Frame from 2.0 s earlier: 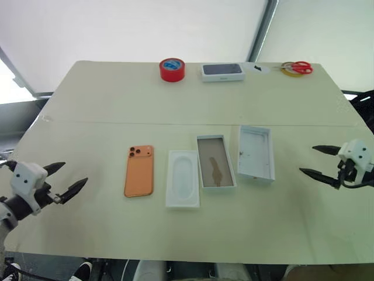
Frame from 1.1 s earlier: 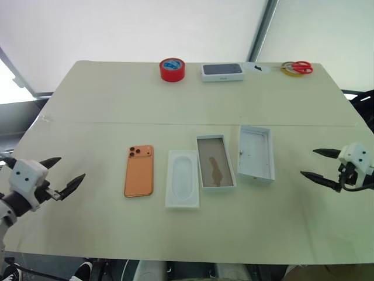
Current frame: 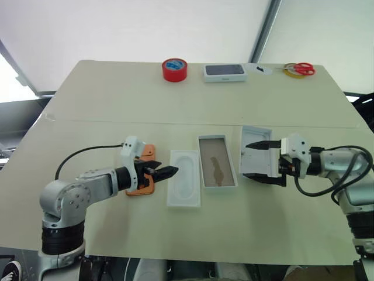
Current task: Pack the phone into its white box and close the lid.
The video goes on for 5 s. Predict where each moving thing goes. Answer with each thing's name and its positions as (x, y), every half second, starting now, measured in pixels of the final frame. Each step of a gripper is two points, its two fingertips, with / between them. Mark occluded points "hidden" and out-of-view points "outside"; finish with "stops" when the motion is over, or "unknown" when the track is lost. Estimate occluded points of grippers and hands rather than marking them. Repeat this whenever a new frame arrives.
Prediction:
white moulded insert tray: (184, 179) (186, 179) (185, 172) (181, 161) (178, 148) (188, 149) (198, 148) (203, 151) (205, 153) (202, 154) (201, 155)
white box base: (217, 163) (220, 163) (220, 163) (220, 161) (216, 160) (209, 159) (204, 159) (205, 159) (204, 159) (202, 159) (201, 159)
left gripper: (162, 163)/(178, 169) (178, 166)/(186, 167) (175, 166)/(179, 164) (169, 157)/(173, 156) (165, 147)/(167, 145) (175, 148)/(178, 146) (185, 146)/(187, 144) (194, 148)/(196, 147) (194, 147)/(198, 147) (169, 146)/(178, 152) (142, 137)/(153, 151)
right gripper: (245, 146)/(243, 174) (247, 142)/(243, 170) (240, 153)/(236, 174) (228, 171)/(226, 182) (213, 184)/(212, 187) (223, 170)/(222, 180) (234, 159)/(232, 173) (236, 159)/(233, 173) (235, 154)/(231, 168) (221, 141)/(218, 151) (201, 151)/(202, 152)

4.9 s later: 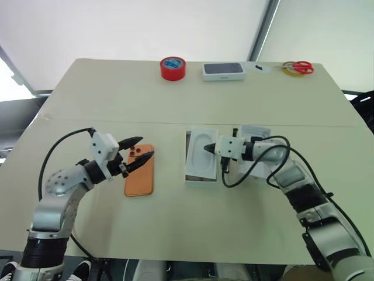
orange phone: (139, 170) (139, 170) (138, 170) (138, 170) (139, 170) (145, 167) (148, 163) (147, 162) (145, 160) (147, 156) (153, 151)
left gripper: (143, 138)/(154, 152) (137, 135)/(150, 148) (132, 143)/(144, 153) (113, 169)/(122, 169) (127, 169)/(133, 168) (137, 166)/(142, 165) (145, 164)/(150, 160) (150, 164)/(154, 161) (150, 164)/(153, 161) (152, 162)/(155, 159) (157, 157)/(160, 154)
right gripper: (203, 147)/(204, 148) (194, 167)/(195, 169) (186, 156)/(186, 157) (155, 151)/(155, 152) (156, 163)/(156, 165) (160, 165)/(160, 167) (162, 162)/(162, 164) (161, 162)/(162, 164) (157, 153)/(157, 159) (181, 164)/(184, 180) (197, 176)/(200, 194)

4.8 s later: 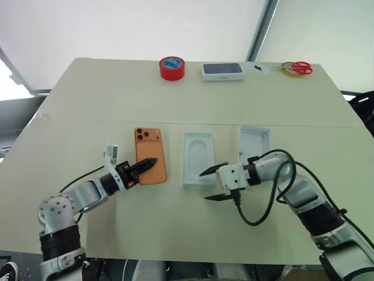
white moulded insert tray: (199, 157) (193, 155) (186, 153) (183, 143) (183, 145) (183, 145) hidden hidden hidden hidden hidden
white box base: (199, 160) (193, 157) (186, 155) (183, 145) (183, 146) (183, 147) (183, 147) (185, 148) (199, 154) (217, 163) (218, 164)
white box lid with phone picture: (256, 153) (257, 154) (257, 154) (257, 154) (257, 154) (256, 153) (256, 153) (257, 154) (263, 156) (271, 158) (273, 155)
orange phone: (150, 156) (156, 143) (162, 130) (172, 136) (179, 142) (185, 144) (183, 145) (185, 146) (199, 152) (217, 160) (217, 162)
left gripper: (154, 162)/(158, 159) (161, 149)/(164, 146) (167, 137)/(170, 134) (176, 143)/(179, 140) (182, 146)/(186, 143) (183, 145)/(186, 142) (166, 147)/(170, 145) (162, 153)/(165, 151) (182, 157)/(184, 155) (198, 165)/(200, 163) (188, 164)/(192, 166)
right gripper: (199, 176)/(204, 198) (193, 176)/(195, 189) (186, 176)/(186, 180) (184, 159)/(183, 167) (193, 150)/(192, 164) (201, 146)/(199, 158) (204, 146)/(202, 155) (206, 148)/(206, 150) (215, 158)/(215, 159) (236, 168)/(237, 169) (247, 164)/(246, 169)

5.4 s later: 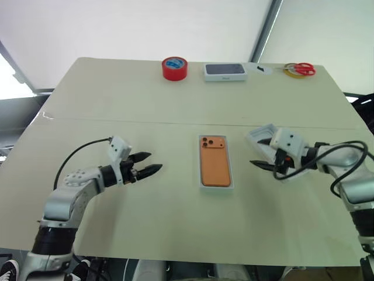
white box lid with phone picture: (278, 152) (277, 152) (276, 152) (274, 150) (229, 130) (185, 122) (182, 155) (193, 156) (209, 159) (212, 160) (218, 161)
left gripper: (151, 154)/(163, 165) (143, 149)/(155, 174) (147, 153)/(162, 174) (147, 156)/(164, 177) (154, 153)/(161, 162) (158, 145)/(160, 147) (159, 141)/(161, 143) (179, 152)/(181, 154) (188, 156)/(190, 157) (191, 153)/(193, 155) (198, 146)/(200, 148)
right gripper: (257, 142)/(250, 161) (263, 151)/(251, 172) (268, 156)/(250, 169) (264, 155)/(260, 159) (218, 136)/(217, 135) (179, 126)/(177, 124) (180, 156)/(177, 154) (195, 150)/(190, 147) (232, 140)/(228, 137) (234, 138)/(234, 139) (234, 143)/(233, 144)

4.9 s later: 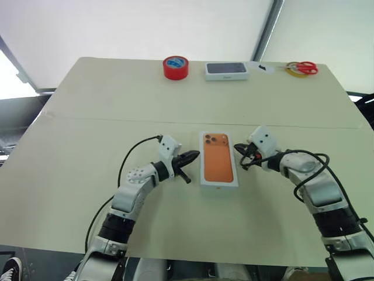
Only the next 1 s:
left gripper: (198, 150)/(200, 152) (198, 128)/(200, 130) (203, 142)/(209, 145)
right gripper: (234, 145)/(234, 146) (231, 134)/(231, 135) (223, 159)/(220, 165)

